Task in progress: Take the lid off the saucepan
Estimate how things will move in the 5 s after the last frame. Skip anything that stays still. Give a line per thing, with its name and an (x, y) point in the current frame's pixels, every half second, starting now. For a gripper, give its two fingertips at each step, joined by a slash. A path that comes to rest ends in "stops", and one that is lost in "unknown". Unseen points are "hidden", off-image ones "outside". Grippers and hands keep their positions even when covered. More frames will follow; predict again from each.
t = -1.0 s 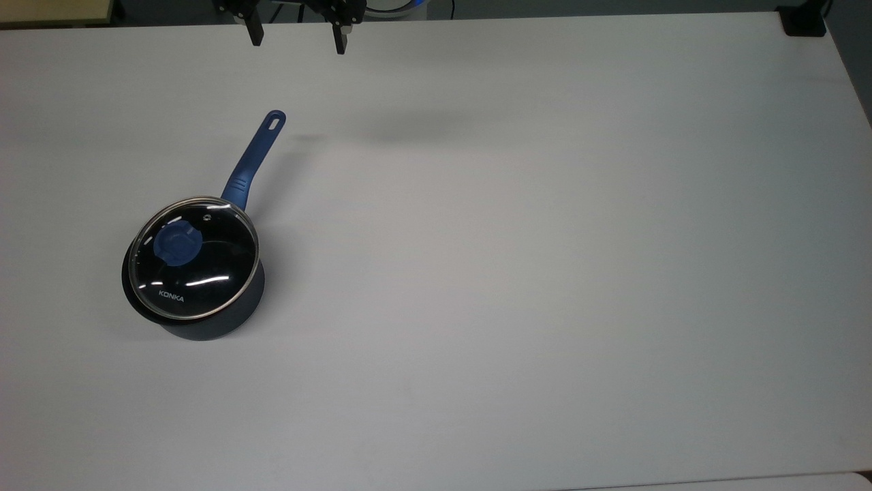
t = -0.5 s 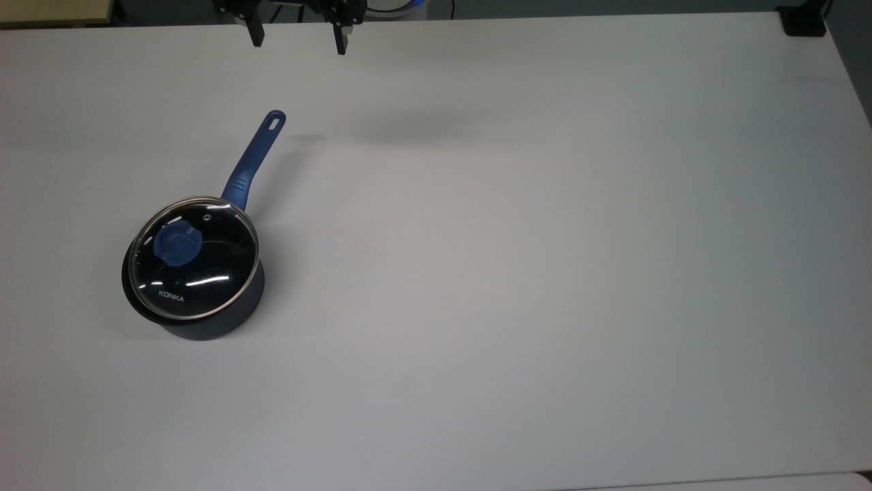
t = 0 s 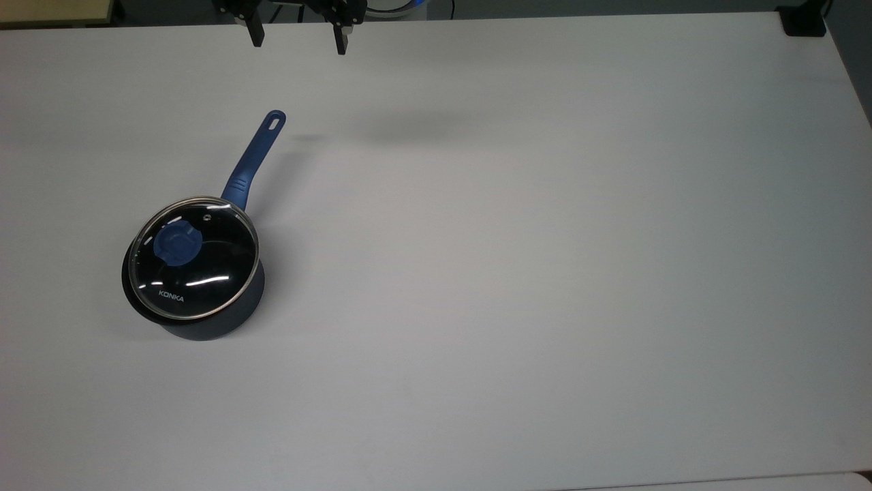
glass lid with blue knob: (193, 258) (193, 258) (193, 258) (193, 258) (193, 258) (192, 257) (181, 253) (230, 177) (320, 118) (357, 131) (382, 155)
gripper: (263, 44)/(339, 49) (234, 47)/(310, 58) (145, 105)/(211, 130) (152, 216)/(194, 253) (156, 236)/(198, 272) (160, 248)/(194, 274) (149, 244)/(184, 271) (194, 160)/(236, 183) (300, 107)/(346, 120) (331, 132)/(374, 133) (367, 163)/(408, 161)

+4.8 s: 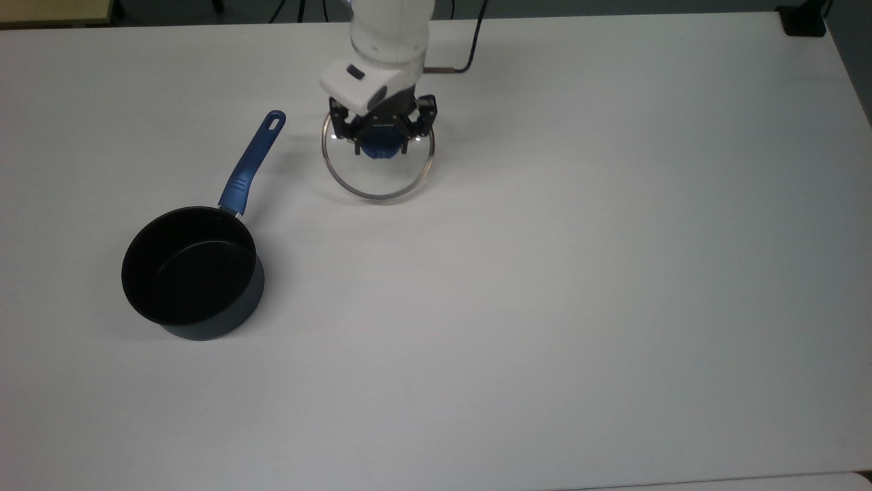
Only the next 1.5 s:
glass lid with blue knob: (379, 150) (387, 164) (391, 170) (391, 170)
gripper: (361, 155)/(403, 153) (359, 162)/(416, 161) (349, 142)/(412, 145) (303, 72)/(372, 92)

